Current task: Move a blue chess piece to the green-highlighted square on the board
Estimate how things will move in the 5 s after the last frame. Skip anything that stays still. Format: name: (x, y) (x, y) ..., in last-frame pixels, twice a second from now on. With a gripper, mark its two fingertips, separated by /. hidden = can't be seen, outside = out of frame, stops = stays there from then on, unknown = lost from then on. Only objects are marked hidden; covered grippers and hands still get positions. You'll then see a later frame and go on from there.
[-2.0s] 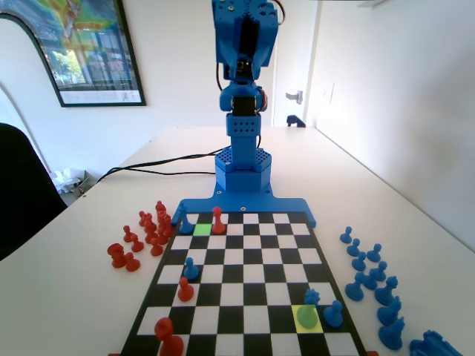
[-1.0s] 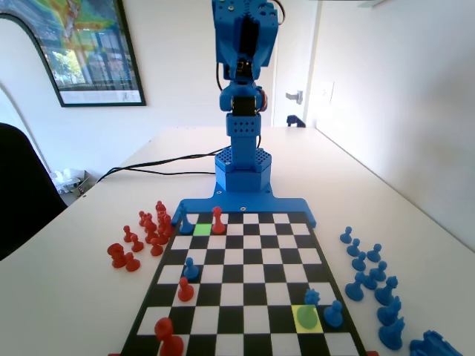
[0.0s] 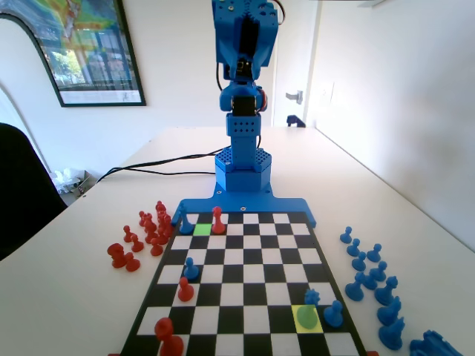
gripper: (239, 96)/(245, 96) (241, 94)/(241, 94) (240, 88)/(240, 88) (217, 146)/(217, 146) (223, 217)/(223, 217) (264, 262)/(267, 263) (293, 276)/(303, 276) (298, 304)/(309, 303) (308, 310)/(319, 309) (315, 311)/(328, 310) (311, 310)/(325, 309)

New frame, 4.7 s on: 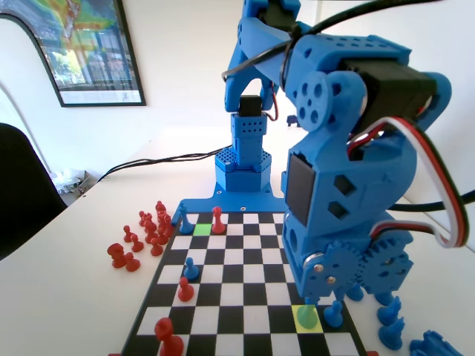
blue chess queen: (308, 310) (308, 310) (308, 310) (308, 310) (308, 310) (310, 309) (304, 295) (282, 255) (245, 214) (216, 196) (201, 194)
gripper: (314, 311)/(327, 311) (307, 312)/(322, 311) (301, 318)/(315, 317) (310, 319)/(323, 318) (308, 319)/(321, 318) (309, 319)/(313, 319) (299, 303)/(304, 303) (273, 256)/(277, 256) (238, 217)/(242, 217) (208, 200)/(212, 200) (199, 199)/(202, 199)

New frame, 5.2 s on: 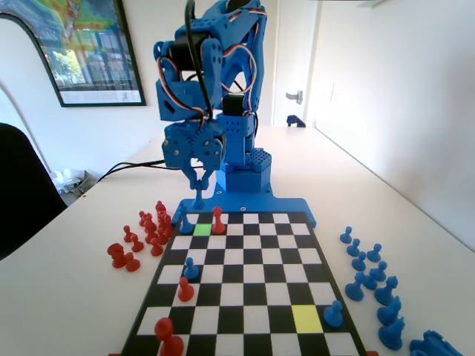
blue chess queen: (198, 197) (199, 208) (200, 212) (202, 216) (203, 218) stops
gripper: (197, 205)/(200, 205) (198, 218)/(201, 218) (199, 221)/(203, 221) (200, 225)/(203, 226) (202, 227)/(205, 227) (200, 225)/(207, 225) (198, 218)/(205, 218) (195, 195)/(195, 195) (213, 150)/(213, 150) (238, 109)/(238, 109) (239, 101)/(239, 101)

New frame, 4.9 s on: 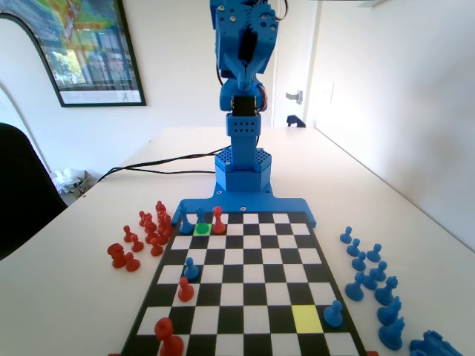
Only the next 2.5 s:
gripper: (241, 104)/(241, 104) (238, 92)/(238, 92) stops

